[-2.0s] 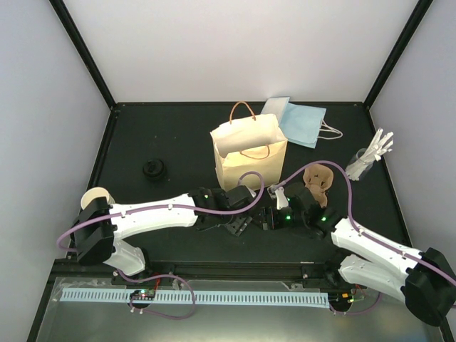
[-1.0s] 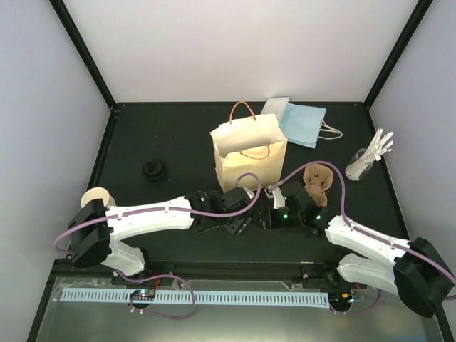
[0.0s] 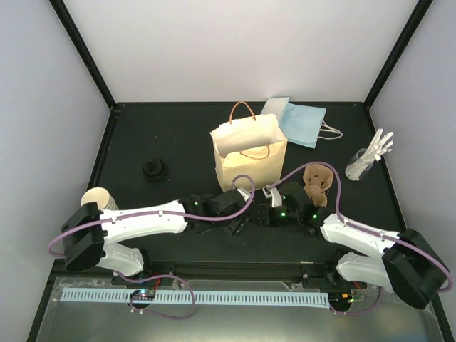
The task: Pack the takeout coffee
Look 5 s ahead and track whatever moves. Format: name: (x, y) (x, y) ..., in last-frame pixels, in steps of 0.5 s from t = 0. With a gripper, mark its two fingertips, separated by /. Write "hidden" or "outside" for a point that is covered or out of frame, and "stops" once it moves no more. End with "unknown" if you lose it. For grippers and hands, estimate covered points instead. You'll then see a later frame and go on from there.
right gripper: (248, 219)/(248, 213) (251, 217)/(251, 210) (250, 214)/(249, 208) (248, 211)/(247, 205) (249, 212)/(249, 205) (247, 212)/(247, 206) (255, 212)/(254, 205) (261, 212)/(260, 206) (260, 214)/(258, 208) (253, 219)/(252, 212) (248, 223)/(246, 216)

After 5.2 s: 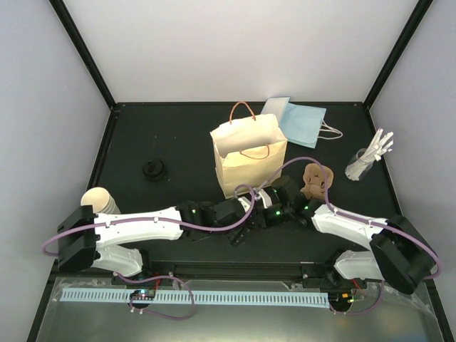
black lidded coffee cup: (237, 224) (235, 225) (233, 226) (231, 227) (231, 227) (231, 226) (231, 224) (232, 220) (234, 212) (241, 212) (236, 210)
left gripper: (235, 244)/(247, 226) (236, 241)/(245, 223) (232, 239)/(239, 219) (227, 237)/(230, 215) (224, 236)/(229, 215) (226, 235)/(229, 214) (225, 233)/(229, 212) (225, 230)/(227, 210) (226, 226)/(225, 210) (228, 224)/(227, 216) (237, 228)/(233, 202)
right gripper: (247, 225)/(245, 218) (248, 227)/(246, 220) (248, 229)/(246, 222) (247, 231)/(245, 224) (244, 232)/(244, 225) (242, 231)/(243, 224) (241, 230)/(242, 222) (241, 226)/(242, 216) (242, 215)/(242, 203) (246, 213)/(245, 206) (251, 207)/(249, 200)

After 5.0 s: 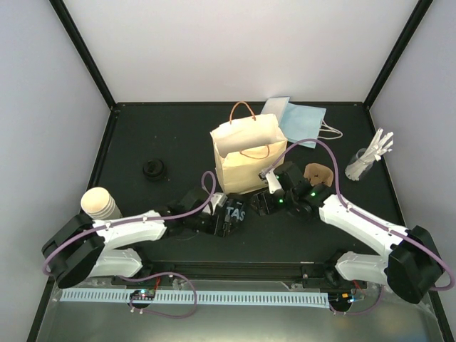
black lidded coffee cup: (236, 210) (242, 210) (240, 210) (239, 211) (239, 211) (239, 210) (242, 207) (243, 208) (243, 210) (243, 211) (246, 212)
left gripper: (237, 228)/(232, 202) (241, 228)/(239, 200) (241, 226)/(239, 201) (240, 224)/(238, 201) (243, 222)/(241, 202) (242, 220)/(239, 202) (237, 221)/(234, 201) (238, 224)/(232, 204) (238, 227)/(231, 206) stops
right gripper: (251, 207)/(249, 200) (250, 207)/(248, 200) (251, 208)/(249, 201) (252, 209)/(250, 203) (256, 209)/(255, 202) (262, 211)/(260, 204) (258, 212)/(258, 204) (255, 212)/(254, 203) (252, 212)/(250, 202) (250, 212)/(248, 202) (253, 215)/(250, 203)

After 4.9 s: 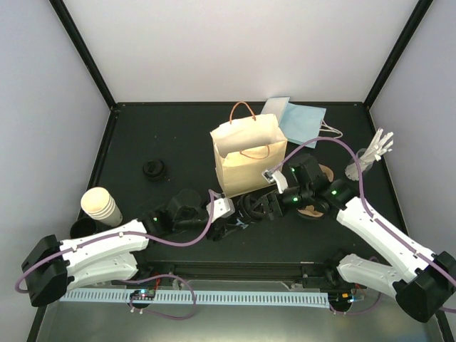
black lidded coffee cup: (245, 212) (249, 212) (256, 207) (253, 216) stops
left gripper: (239, 228)/(232, 208) (243, 232)/(236, 211) (236, 225)/(238, 218) (233, 215)/(233, 210) (237, 214)/(237, 209) (240, 214)/(239, 209) stops
right gripper: (252, 214)/(249, 204) (256, 217)/(252, 201) (256, 218)/(249, 198) (258, 226)/(246, 209) (257, 229)/(245, 212) stops

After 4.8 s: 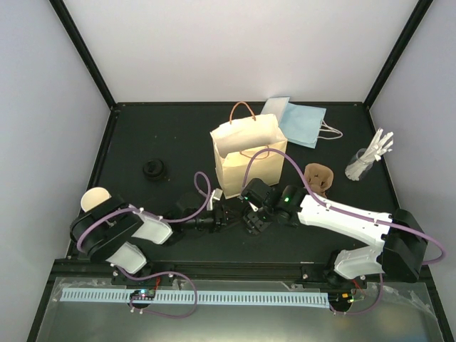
black lidded coffee cup: (252, 219) (251, 219) (248, 219) (248, 219) (248, 219) (248, 219) (248, 219) (248, 219) (250, 208) (265, 163) (272, 140)
left gripper: (241, 220)/(240, 212) (240, 211)/(239, 205) (238, 210)/(236, 203) (237, 210)/(236, 203) (239, 210)/(237, 203) (240, 210)/(239, 202) (241, 209)/(239, 202) (229, 204)/(227, 198) (214, 177)/(213, 170) (223, 136)/(223, 130) (230, 125)/(231, 120)
right gripper: (257, 229)/(244, 213) (256, 229)/(243, 213) (254, 229)/(241, 212) (254, 229)/(240, 212) (254, 229)/(240, 212) (254, 229)/(240, 212) (254, 229)/(240, 213) (254, 230)/(240, 213) (256, 219)/(243, 200) (269, 178)/(264, 151) (273, 155)/(270, 128)

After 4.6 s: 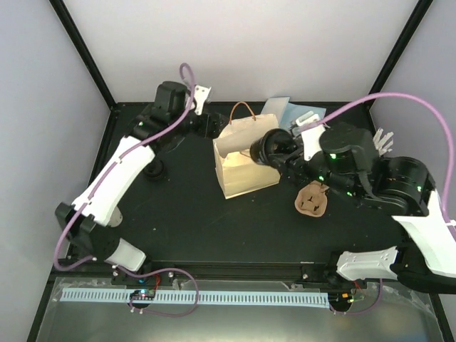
black lidded coffee cup: (271, 149) (273, 136) (273, 127) (263, 147) (256, 181) (252, 208) (244, 207) (241, 211) (237, 215) (233, 216) (229, 214)
cream paper bag with handles: (249, 155) (249, 156) (249, 157) (247, 162) (244, 175) (243, 194) (242, 198) (242, 202) (243, 207) (243, 210) (242, 212)
left gripper: (228, 124)/(228, 119) (231, 125)/(233, 121) (233, 126)/(236, 122) (233, 136)/(236, 131) (234, 156)/(238, 150) (233, 179)/(238, 173) (231, 190)/(236, 184) (230, 192)/(235, 186) (229, 194)/(233, 189) (229, 198)/(233, 193) (228, 203)/(233, 198)
right gripper: (274, 165)/(271, 135) (272, 152)/(270, 126) (270, 142)/(268, 118) (261, 161)/(257, 137) (261, 196)/(251, 172) (256, 222)/(246, 200) (247, 221)/(241, 197) (241, 225)/(242, 202) (235, 228)/(243, 207) (230, 229)/(241, 209) (224, 226)/(238, 209)

